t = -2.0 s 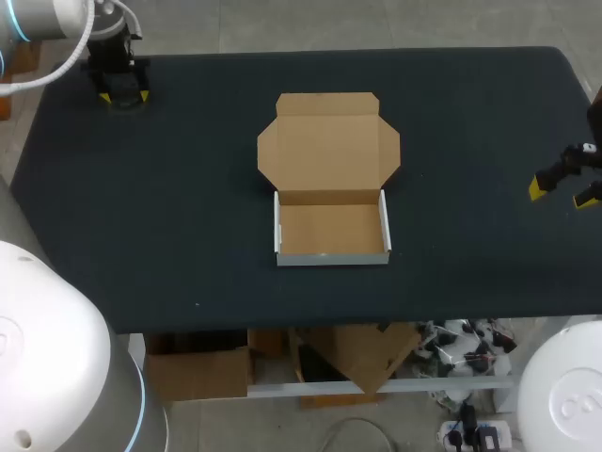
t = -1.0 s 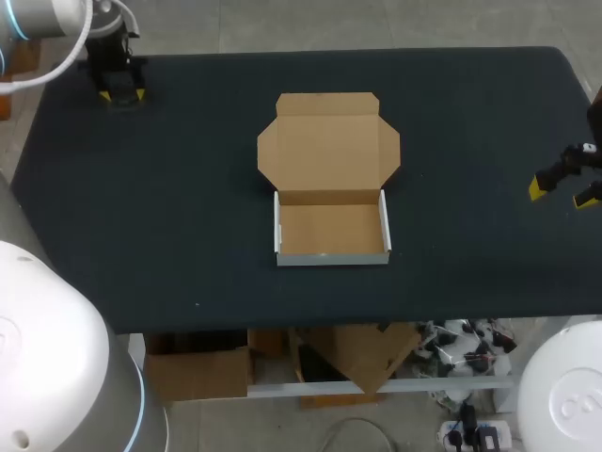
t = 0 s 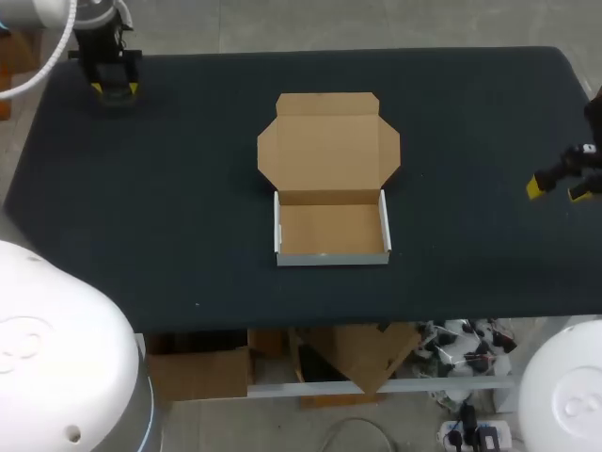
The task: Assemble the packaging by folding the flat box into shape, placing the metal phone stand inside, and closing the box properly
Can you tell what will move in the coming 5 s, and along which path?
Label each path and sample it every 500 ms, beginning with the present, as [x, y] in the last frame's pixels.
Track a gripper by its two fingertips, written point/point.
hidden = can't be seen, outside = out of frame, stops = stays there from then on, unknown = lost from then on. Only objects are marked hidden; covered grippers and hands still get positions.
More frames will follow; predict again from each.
dark metal phone stand: [116, 89] [117, 93] [118, 97] [119, 100] [119, 103] [119, 104] [120, 105] [123, 112] [126, 119] [130, 127] [149, 139]
left gripper: [102, 93]/[134, 94] [102, 96]/[135, 99] [103, 99]/[136, 104] [103, 101]/[136, 107] [103, 103]/[136, 111] [103, 104]/[136, 113] [103, 104]/[137, 114] [106, 110]/[141, 121] [110, 117]/[145, 129] [113, 123]/[149, 137] [131, 132]/[168, 148]
right gripper: [530, 198]/[571, 201] [535, 207]/[565, 195] [541, 216]/[559, 189] [534, 224]/[548, 190] [525, 232]/[537, 193] [523, 242]/[532, 200] [519, 244]/[527, 202] stops

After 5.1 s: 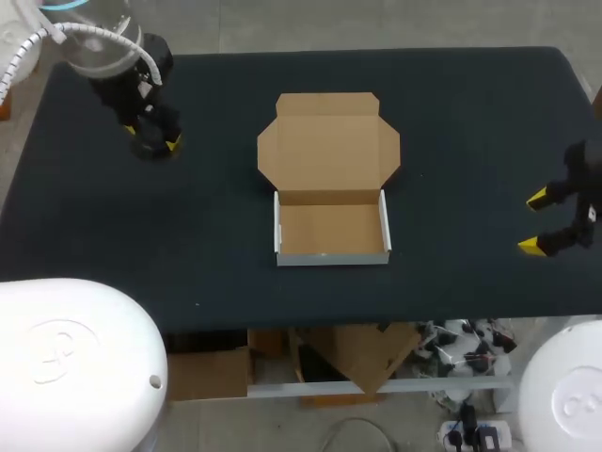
dark metal phone stand: [152, 141] [183, 153] [217, 168] [246, 180] [273, 189] [297, 201] [316, 213] [328, 222] [331, 226] stops
left gripper: [134, 134]/[172, 151] [167, 145]/[200, 164] [200, 156]/[232, 179] [230, 168]/[262, 191] [257, 175]/[286, 201] [282, 186]/[310, 212] [301, 199]/[328, 224] [313, 209]/[338, 234] [317, 213]/[341, 239] stops

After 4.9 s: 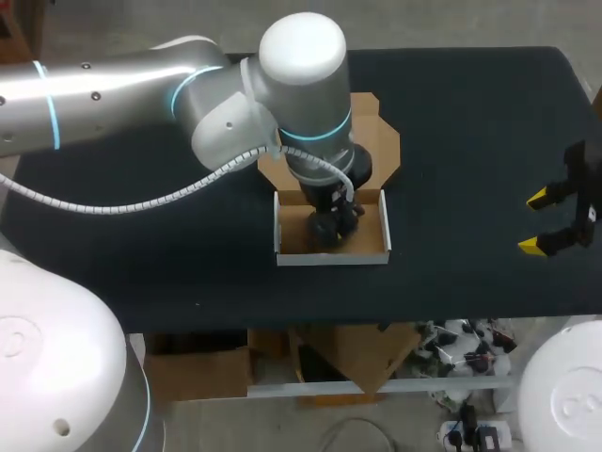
dark metal phone stand: [328, 229] [328, 228] [327, 228] [328, 228] [329, 227] [329, 227] [330, 227] [330, 227] [331, 227] [333, 232] [335, 243]
cardboard mailer box: [330, 178] [330, 178] [330, 178] [330, 178] [330, 178] [330, 178] [330, 178] [330, 178] [330, 178] [335, 182] [340, 193]
left gripper: [315, 217]/[339, 241] [310, 211]/[340, 240] [305, 206]/[342, 238] [305, 207]/[346, 235] [305, 207]/[350, 232] [305, 208]/[354, 229] [306, 219]/[356, 235] [308, 230]/[358, 240] [309, 240]/[360, 248] [310, 253]/[364, 261] [312, 270]/[369, 277]

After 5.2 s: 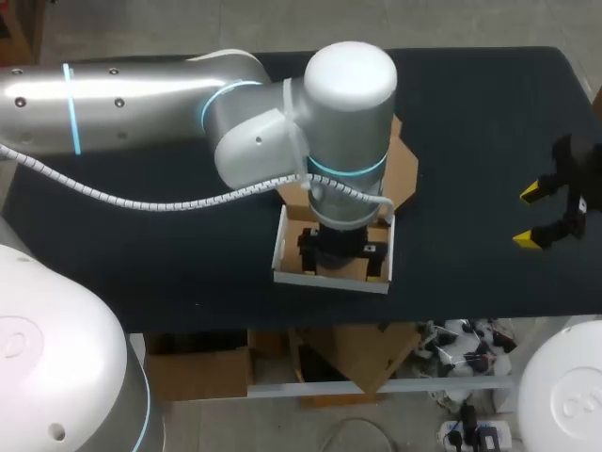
left gripper: [312, 277]/[372, 283] [312, 271]/[372, 276] [312, 266]/[372, 269] [302, 246]/[359, 253] [273, 210]/[321, 228] [245, 186]/[283, 209] [238, 177]/[269, 201] [227, 166]/[252, 190] [222, 156]/[242, 175] [238, 152]/[252, 169] [256, 155]/[266, 170]
right gripper: [513, 238]/[520, 197] [513, 238]/[520, 197] [513, 238]/[519, 197] [513, 238]/[519, 197] [513, 238]/[519, 197] [512, 237]/[518, 195] [510, 234]/[517, 192] [504, 224]/[509, 182] [493, 205]/[495, 163] [481, 191]/[482, 151] [471, 184]/[471, 145]

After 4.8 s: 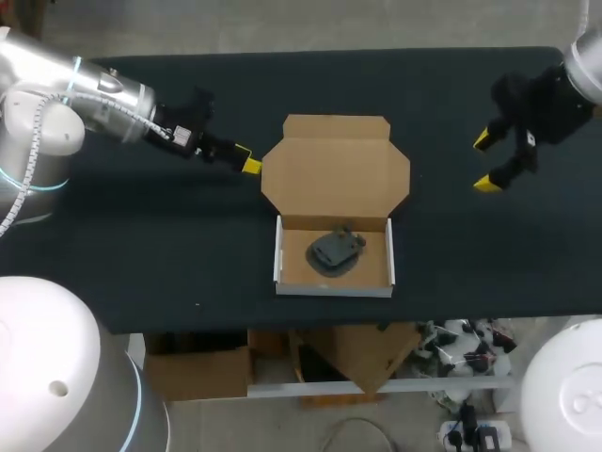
left gripper: [251, 153]/[262, 169] [263, 157]/[274, 173] [271, 162]/[283, 176] [280, 167]/[289, 175] [287, 173]/[292, 175] [291, 176]/[295, 175] stops
right gripper: [473, 186]/[474, 146] [467, 182]/[467, 143] [462, 182]/[463, 142] [460, 182]/[460, 142] [458, 182]/[458, 142] [456, 182]/[456, 143] [455, 182]/[455, 143] [452, 181]/[452, 142] [450, 179]/[450, 140] [445, 177]/[445, 136] [438, 175]/[438, 132]

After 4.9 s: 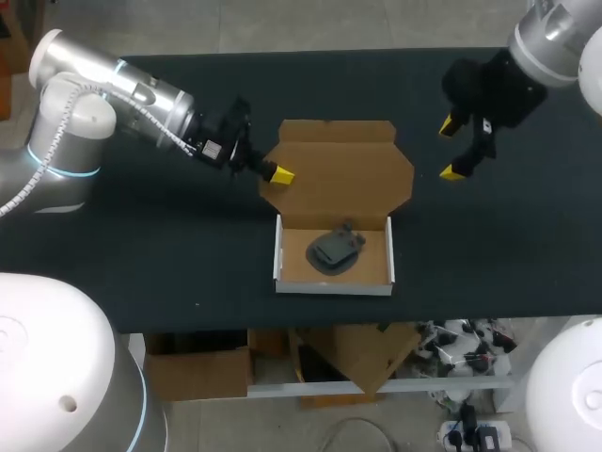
cardboard mailer box: [336, 206] [334, 210] [336, 217] [339, 220] stops
left gripper: [292, 179]/[295, 177] [289, 182]/[293, 180] [291, 187]/[295, 187] [293, 189]/[297, 190] stops
right gripper: [439, 175]/[439, 133] [434, 175]/[433, 132] [432, 175]/[431, 132] [432, 174]/[430, 131] [432, 171]/[429, 128] [426, 164]/[424, 122] [409, 148]/[407, 110] [380, 127]/[377, 100] [352, 114]/[348, 96] [339, 136]/[333, 120] [339, 151]/[332, 134]

